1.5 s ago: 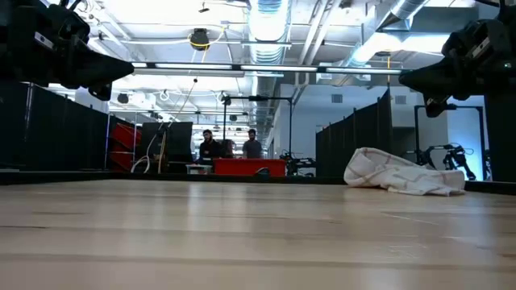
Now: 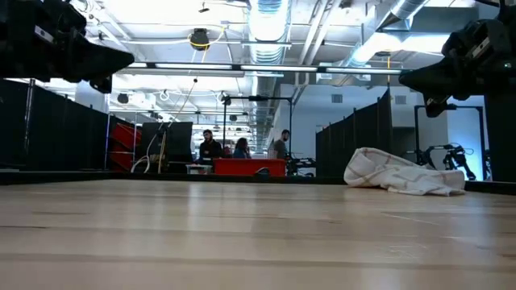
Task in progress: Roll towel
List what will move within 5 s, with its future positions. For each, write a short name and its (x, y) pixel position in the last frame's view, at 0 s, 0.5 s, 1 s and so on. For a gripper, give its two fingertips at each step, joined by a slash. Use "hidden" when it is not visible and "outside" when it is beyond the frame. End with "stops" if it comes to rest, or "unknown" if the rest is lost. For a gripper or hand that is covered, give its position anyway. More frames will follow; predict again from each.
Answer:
white towel with red stripes: (399, 173) (399, 173) (399, 173) (399, 173) (399, 173) (399, 173) (399, 173) (399, 173) (391, 172) (351, 166) (335, 174)
left gripper: (134, 60)/(132, 56) (209, 54)/(213, 45) (289, 70)/(298, 63) (334, 110)/(349, 104) (344, 139)/(362, 132) (347, 156)/(366, 148) (352, 159)/(364, 152) (354, 156)/(358, 153) (332, 137)/(337, 135) (287, 89)/(293, 88) (258, 112)/(264, 111)
right gripper: (398, 80)/(401, 75) (398, 80)/(401, 75) (398, 80)/(401, 75) (398, 80)/(401, 75) (398, 80)/(401, 75) (398, 80)/(401, 75) (398, 80)/(401, 75) (398, 80)/(401, 75) (400, 77)/(402, 72) (402, 69)/(404, 64) (387, 89)/(390, 84)

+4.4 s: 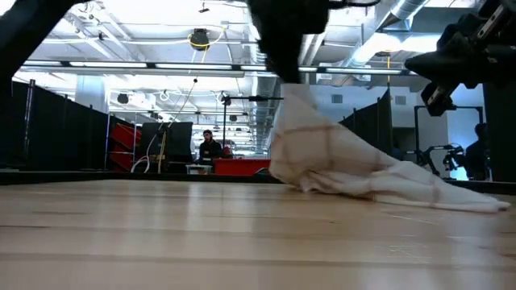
white towel with red stripes: (355, 164) (338, 172) (332, 176) (332, 176) (347, 164) (332, 120) (363, 145) (359, 192) (359, 192) (357, 192) (351, 192)
left gripper: (293, 85)/(299, 83) (264, 107)/(270, 106) (238, 42)/(243, 37) (202, 31)/(206, 29) (198, 31)/(202, 30) (202, 37)/(206, 35) (205, 41)/(209, 39) (228, 36)/(234, 35) (289, 135)/(295, 132) (290, 149)/(301, 148) (284, 121)/(291, 119)
right gripper: (405, 65)/(406, 60) (390, 85)/(393, 80) (408, 147)/(419, 143) (393, 172)/(410, 174) (382, 108)/(390, 108) (354, 33)/(363, 33) (368, 48)/(376, 47) (339, 43)/(355, 47) (399, 124)/(404, 121) (421, 134)/(427, 135) (413, 127)/(419, 129)

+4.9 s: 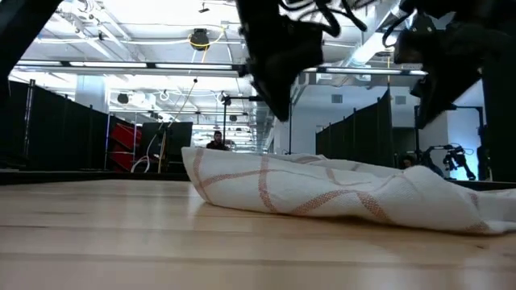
white towel with red stripes: (351, 192) (351, 192) (351, 192) (351, 192) (363, 181) (352, 186) (342, 191) (336, 198) stops
left gripper: (282, 122)/(288, 120) (293, 118)/(302, 116) (277, 133)/(292, 130) (274, 163)/(281, 162) (262, 101)/(267, 99) (221, 113)/(227, 111) (176, 119)/(189, 120) (172, 92)/(208, 97) (226, 147)/(243, 149) (233, 182)/(242, 182) (238, 181)/(246, 180)
right gripper: (416, 127)/(422, 129) (401, 127)/(407, 128) (403, 128)/(411, 129) (404, 129)/(412, 130) (397, 123)/(403, 124) (339, 147)/(350, 149) (348, 170)/(362, 171) (348, 169)/(361, 170) (349, 148)/(357, 150) (348, 145)/(354, 146) (343, 144)/(349, 145)

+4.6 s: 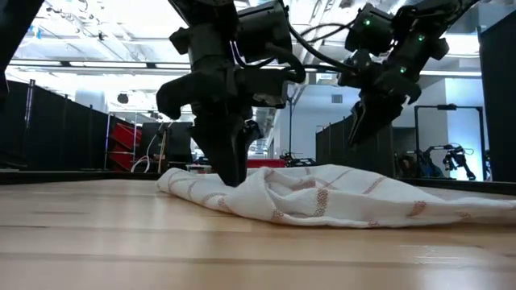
white towel with red stripes: (335, 199) (337, 199) (340, 198) (332, 198) (308, 185) (296, 190) (286, 203) (284, 209) (277, 208) (270, 207) (272, 207)
left gripper: (231, 187)/(240, 186) (239, 180)/(248, 179) (248, 172)/(255, 171) (199, 175)/(205, 174) (136, 127)/(145, 125) (153, 120)/(160, 116) (230, 140)/(236, 138) (230, 164)/(236, 163) (216, 166)/(222, 165) (202, 168)/(207, 168) (227, 158)/(235, 157)
right gripper: (347, 145)/(354, 147) (341, 144)/(348, 145) (335, 142)/(342, 144) (336, 177)/(346, 179) (336, 186)/(345, 189) (332, 182)/(342, 186) (332, 182)/(341, 186) (347, 184)/(356, 189) (355, 184)/(364, 187) (362, 184)/(372, 186) (335, 138)/(345, 139)

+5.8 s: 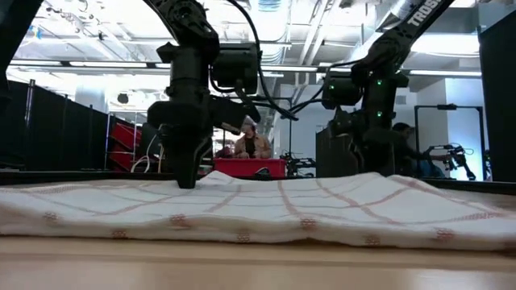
white towel with red stripes: (258, 208) (258, 208) (258, 208) (257, 209) (257, 209) (256, 209) (261, 208) (273, 204) (285, 200) (292, 198) (293, 197)
left gripper: (182, 188)/(192, 188) (213, 181)/(220, 180) (236, 175)/(241, 174) (227, 174)/(232, 173) (218, 173)/(223, 173) (222, 178)/(227, 177) (214, 183)/(220, 182) (181, 184)/(190, 183) (149, 185)/(160, 184) (133, 186)/(145, 185) (142, 186)/(151, 185)
right gripper: (369, 176)/(385, 178) (371, 170)/(385, 171) (374, 166)/(386, 166) (381, 171)/(393, 172) (387, 176)/(401, 177) (390, 187)/(401, 189) (391, 193)/(401, 196) (390, 192)/(400, 194) (389, 190)/(399, 191) (394, 189)/(404, 190) (406, 188)/(415, 190)

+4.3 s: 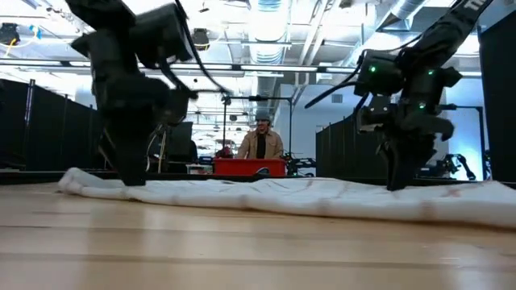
white towel with red stripes: (292, 198) (293, 197) (294, 196) (292, 196) (277, 195) stops
left gripper: (129, 186)/(143, 185) (138, 186)/(149, 185) (147, 185)/(155, 185) (142, 189)/(151, 189) (155, 151)/(165, 148) (174, 138)/(182, 135) (171, 156)/(180, 155) (164, 177)/(175, 177) (164, 179)/(176, 178) (163, 181)/(174, 180) (162, 182)/(171, 181)
right gripper: (389, 189)/(399, 190) (401, 189)/(411, 190) (414, 188)/(422, 190) (417, 192)/(428, 194) (405, 183)/(416, 184) (368, 153)/(376, 154) (353, 148)/(359, 151) (346, 150)/(351, 155) stops

